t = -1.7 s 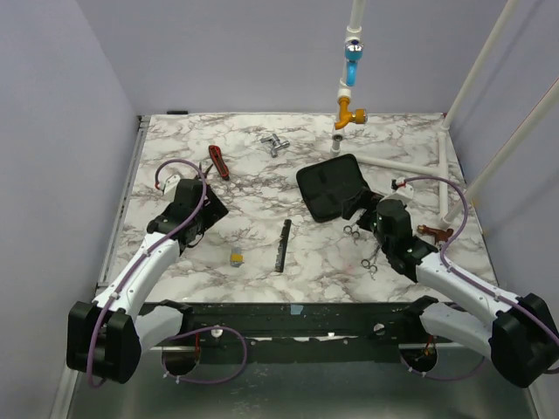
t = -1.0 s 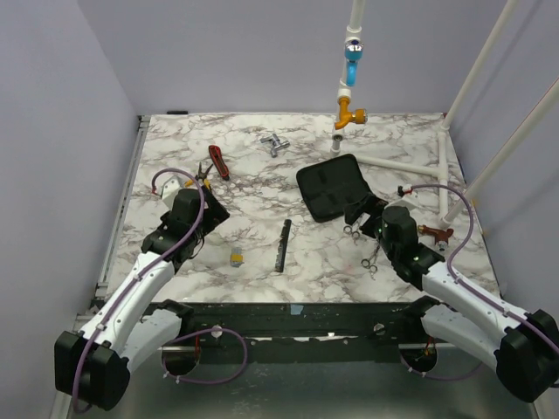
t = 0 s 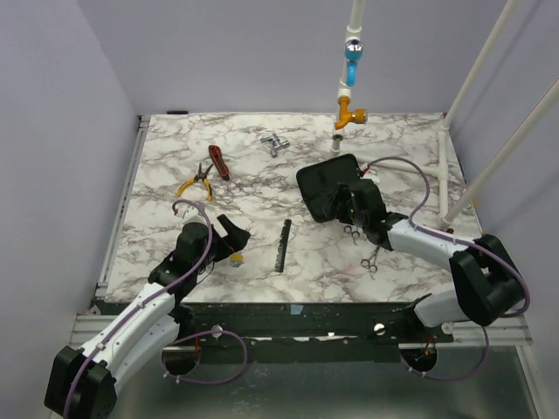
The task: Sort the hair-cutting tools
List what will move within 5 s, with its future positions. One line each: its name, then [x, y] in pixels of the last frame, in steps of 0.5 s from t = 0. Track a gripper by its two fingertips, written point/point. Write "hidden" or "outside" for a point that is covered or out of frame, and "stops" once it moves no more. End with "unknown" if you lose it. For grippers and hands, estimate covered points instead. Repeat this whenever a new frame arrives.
black zip case: [333, 188] [333, 188] [323, 196] [312, 204] stops
black comb: [283, 245] [283, 245] [283, 246] [283, 247] [283, 247] [283, 247] hidden hidden [280, 261] [286, 261] [289, 261]
robot's left gripper: [227, 243]/[248, 233] [226, 245]/[247, 235] [226, 247]/[246, 237] [222, 250]/[243, 240] [221, 254]/[242, 243] [225, 249]/[247, 238] [225, 245]/[246, 235] [223, 251]/[244, 241] [222, 252]/[241, 242] [223, 258]/[243, 248] [226, 258]/[246, 247]
robot's right gripper: [324, 207]/[342, 211] [309, 208]/[321, 208] [295, 218]/[303, 217] [273, 226]/[288, 226] [289, 230]/[301, 229] [282, 255]/[293, 250] [279, 262]/[288, 257] [282, 292]/[291, 286] [287, 267]/[301, 262] [277, 261]/[286, 257] [289, 265]/[304, 259]

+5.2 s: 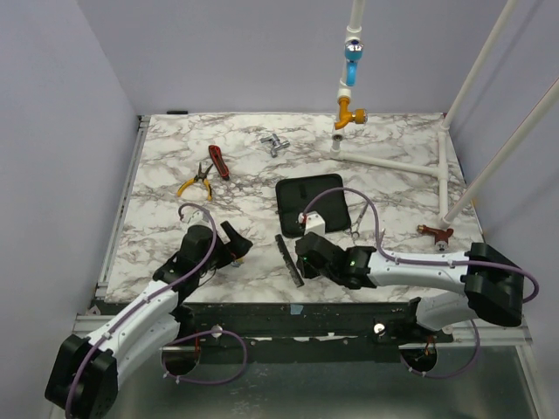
black comb: [289, 261] [289, 261] [287, 256] [284, 249] [284, 249] [284, 249] [284, 249] [284, 249] [284, 249] [287, 249] [292, 251]
robot's left gripper: [231, 253]/[251, 243] [247, 236]/[263, 228] [259, 230]/[272, 224] [264, 230]/[276, 224] [273, 213]/[274, 213] [273, 222]/[273, 222] [273, 224]/[273, 224] [273, 223]/[273, 223] [274, 222]/[274, 222] [273, 224]/[273, 224] [271, 215]/[274, 213]
robot's right gripper: [298, 263]/[301, 262] [302, 279]/[302, 279] [301, 284]/[301, 284] [303, 281]/[304, 280] [308, 270]/[309, 270] [306, 269]/[308, 268] [304, 269]/[310, 268] [283, 265]/[300, 259] [289, 266]/[302, 260] [292, 264]/[297, 261] [304, 259]/[306, 258]

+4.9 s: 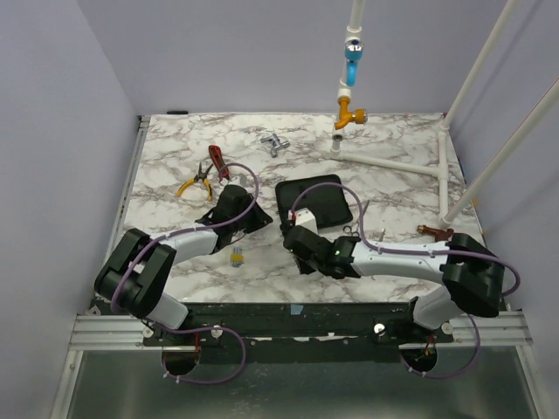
black comb: [292, 250] [294, 254] [294, 257] [288, 263] [281, 270] stops
robot's left gripper: [271, 219]/[272, 219] [272, 211]/[279, 208] [277, 223]/[279, 222] [265, 234]/[269, 232] [265, 234]/[269, 232] [271, 233]/[271, 233] [271, 242]/[271, 242] [270, 241]/[270, 241] [268, 246]/[268, 246] stops
robot's right gripper: [299, 262]/[303, 260] [309, 259]/[315, 257] [297, 269]/[308, 264] [289, 267]/[296, 264] [283, 286]/[296, 277] [290, 280]/[300, 274] [291, 280]/[301, 274] [290, 281]/[302, 274] [290, 281]/[302, 274] [289, 282]/[302, 275] [289, 289]/[302, 280]

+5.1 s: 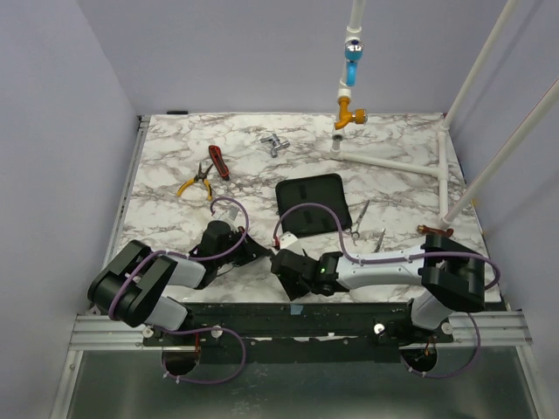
robot's left gripper: [268, 250]/[268, 250] [268, 250]/[268, 250] [267, 247]/[267, 247] [265, 233]/[266, 233] [271, 244]/[272, 244] [278, 245]/[278, 245] [278, 252]/[278, 252] [276, 255]/[276, 255] [275, 259]/[275, 259] stops
robot's right gripper: [288, 289]/[302, 280] [291, 286]/[297, 282] [296, 285]/[300, 283] [297, 279]/[303, 275] [294, 286]/[306, 278] [294, 288]/[303, 282] [289, 300]/[297, 295] [287, 303]/[297, 297] [290, 311]/[300, 305] [283, 312]/[297, 304] [282, 309]/[291, 303]

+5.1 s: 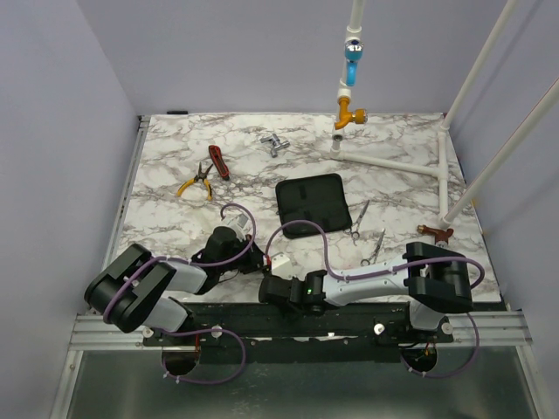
black zip case: [314, 206] [314, 206] [314, 206] [314, 206] [316, 207] [301, 229] [286, 243] [285, 242] [291, 237] stops
black comb: hidden [283, 278] [310, 247] [323, 233] [323, 233] [314, 236] [301, 243] [304, 241] [313, 236] [316, 235] [318, 234]
robot's left gripper: [274, 261]/[274, 261] [271, 252]/[275, 250] [268, 222]/[281, 217] [275, 219]/[286, 216] [282, 223]/[286, 223] [265, 243]/[265, 243] [250, 253]/[250, 253] [252, 236]/[252, 236] [242, 212]/[271, 213] [250, 252]/[271, 238] [257, 260]/[269, 248]
robot's right gripper: [283, 308]/[290, 304] [291, 302]/[297, 299] [316, 281]/[322, 279] [328, 267]/[334, 265] [328, 267]/[335, 265] [323, 268]/[330, 265] [315, 270]/[321, 266] [318, 270]/[324, 267] [320, 268]/[326, 265] stops

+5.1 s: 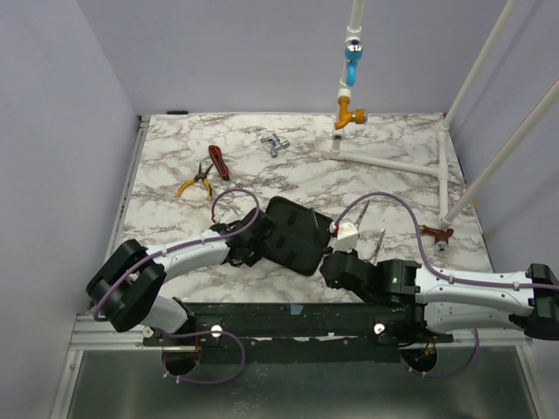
black zip case: [294, 236] [291, 237] [285, 241] [285, 242] [284, 243] [284, 244] [284, 244] [285, 244] [287, 245] stops
black comb: [319, 234] [312, 241] [303, 250] [302, 250] [302, 250] hidden hidden hidden [307, 247] stops
robot's left gripper: [261, 257]/[267, 252] [251, 242]/[251, 242] [248, 242]/[248, 242] [247, 240]/[247, 240] [244, 237]/[244, 237] [246, 239]/[246, 239] [247, 240]/[247, 240] [249, 244]/[249, 244] [251, 245]/[251, 245] [252, 246]/[252, 246] [254, 249]/[254, 249]
robot's right gripper: [322, 267]/[329, 265] [321, 273]/[327, 270] [315, 282]/[321, 279] [312, 281]/[318, 278] [315, 282]/[320, 278] [312, 272]/[318, 269] [312, 270]/[318, 267] [313, 266]/[319, 262] [305, 259]/[319, 250] [302, 260]/[316, 251] [308, 252]/[313, 250]

